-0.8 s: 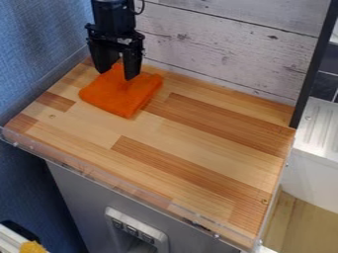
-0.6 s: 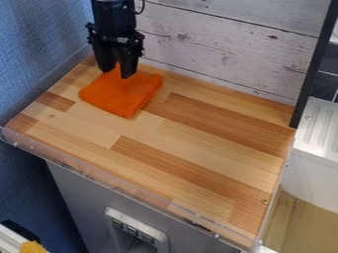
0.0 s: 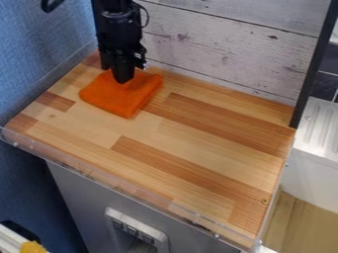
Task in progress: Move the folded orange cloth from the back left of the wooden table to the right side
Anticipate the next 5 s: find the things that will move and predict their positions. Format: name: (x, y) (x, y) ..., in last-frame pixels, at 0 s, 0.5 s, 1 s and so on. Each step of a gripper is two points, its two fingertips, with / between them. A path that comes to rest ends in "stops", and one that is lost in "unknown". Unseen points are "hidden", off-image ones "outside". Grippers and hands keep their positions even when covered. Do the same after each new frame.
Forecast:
folded orange cloth: (121, 90) (126, 92) (152, 105) (178, 118) (203, 130) (222, 135) (229, 136) stops
black robot gripper: (119, 82)/(123, 83) (132, 93)/(136, 93) (158, 106)/(163, 106) (185, 118)/(190, 119) (211, 131)/(217, 132) (233, 135)/(238, 137) (236, 131)/(253, 135) (229, 118)/(260, 126) (227, 106)/(264, 116) (225, 94)/(268, 106) (223, 87)/(271, 100)

